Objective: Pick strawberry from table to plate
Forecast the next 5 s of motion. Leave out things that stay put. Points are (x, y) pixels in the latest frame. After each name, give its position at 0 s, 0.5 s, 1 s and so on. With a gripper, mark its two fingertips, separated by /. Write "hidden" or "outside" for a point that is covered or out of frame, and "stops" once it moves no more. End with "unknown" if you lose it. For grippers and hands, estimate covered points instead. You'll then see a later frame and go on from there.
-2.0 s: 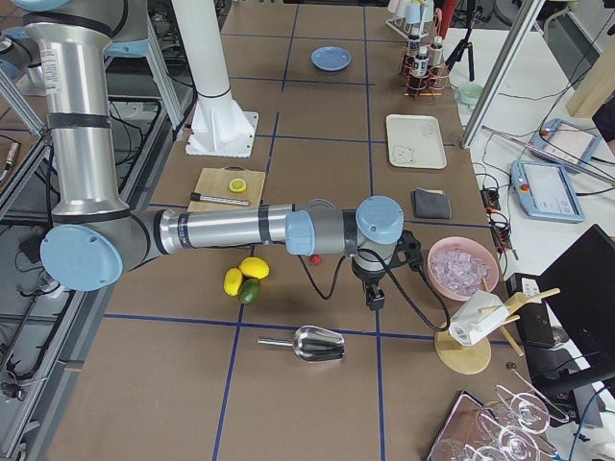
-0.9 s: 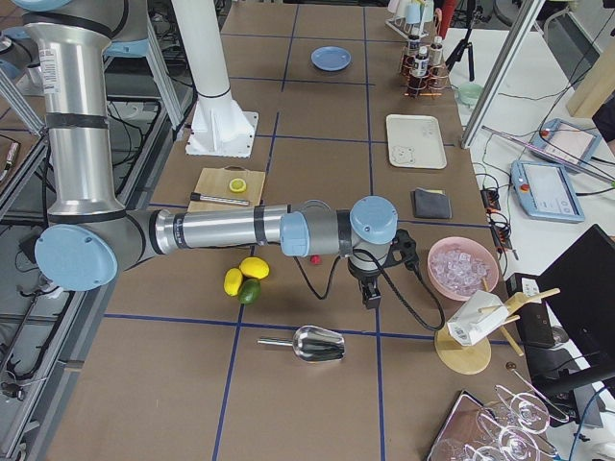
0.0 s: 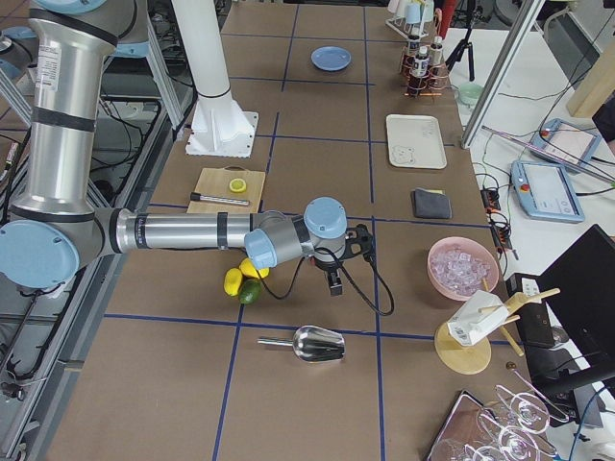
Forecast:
blue plate: (331, 59) (331, 59) (331, 59) (331, 59) (331, 59) (331, 59) (332, 60) (335, 62) (338, 78) (336, 95) (333, 112)
robot's left gripper: outside outside (345, 13)/(339, 19) (337, 34)/(330, 39) (337, 41)/(330, 47) (338, 49)/(332, 53) (338, 54)/(337, 55) (341, 53)/(341, 53) (342, 67)/(342, 68) (327, 104)/(327, 104) (327, 117)/(327, 117)
robot's right gripper: (326, 258)/(334, 288) (323, 246)/(327, 276) (324, 244)/(328, 273) stops

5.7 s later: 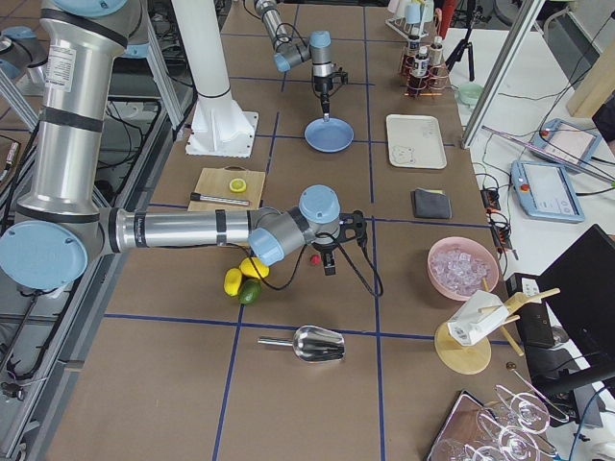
red strawberry: (315, 259) (315, 259) (315, 259) hidden hidden hidden hidden hidden hidden (336, 125) (335, 127)
robot's left gripper: (327, 119)/(327, 121) (329, 103)/(329, 107) (331, 98)/(331, 100) (330, 98)/(331, 100) (330, 98)/(331, 100) (330, 98)/(331, 100) (330, 98)/(331, 100) (330, 96)/(331, 97) (338, 86)/(337, 89) (350, 51)/(347, 55) (355, 34)/(351, 39)
robot's right gripper: (326, 239)/(330, 268) (323, 227)/(326, 254) (319, 236)/(321, 261) (316, 246)/(318, 270) (315, 249)/(317, 270) (313, 251)/(316, 271) (316, 247)/(317, 256) (327, 205)/(327, 213) (328, 158)/(326, 166) (334, 128)/(331, 134) (336, 128)/(332, 134)

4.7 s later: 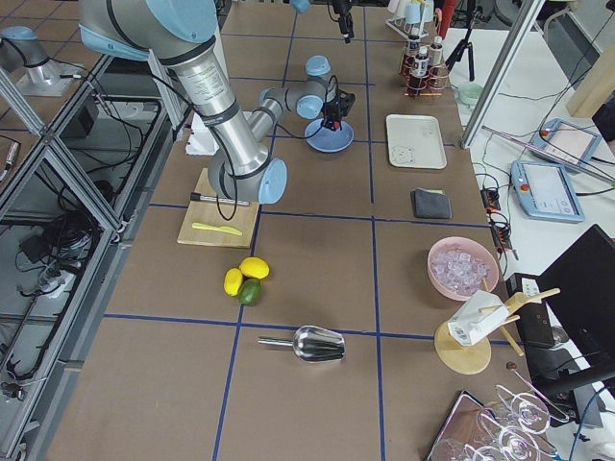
robot's left gripper: (353, 39)/(349, 44) (355, 34)/(351, 39) (355, 34)/(351, 39) (355, 34)/(351, 39) (355, 34)/(351, 39) (355, 34)/(351, 39) (355, 34)/(351, 39) (355, 34)/(351, 39) (353, 33)/(349, 38) (352, 25)/(346, 32) (359, 2)/(350, 11)
robot's right gripper: (336, 126)/(333, 131) (335, 130)/(331, 136) (334, 133)/(330, 138) (332, 134)/(329, 139) (332, 135)/(329, 140) (331, 136)/(328, 141) (332, 135)/(327, 142) (334, 125)/(325, 140) (336, 118)/(327, 135) (335, 142)/(329, 162) (342, 180)/(341, 202)

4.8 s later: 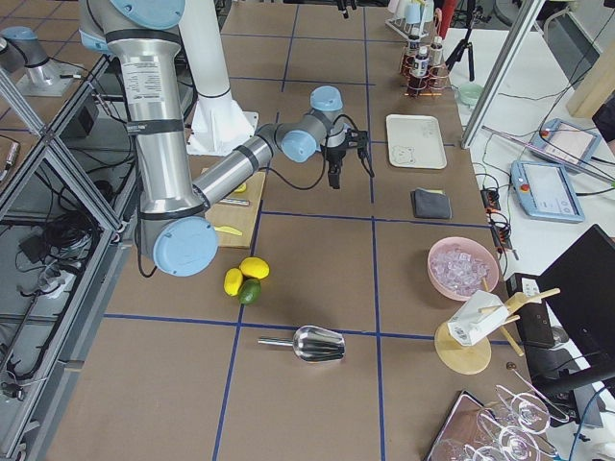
robot's left gripper: (356, 10)/(348, 18) outside/(353, 0) outside outside outside outside outside outside outside stops
robot's right gripper: (339, 167)/(337, 188) (340, 207)/(342, 232) (330, 249)/(335, 280) (326, 260)/(332, 293) (327, 272)/(332, 304) (330, 278)/(335, 310) stops

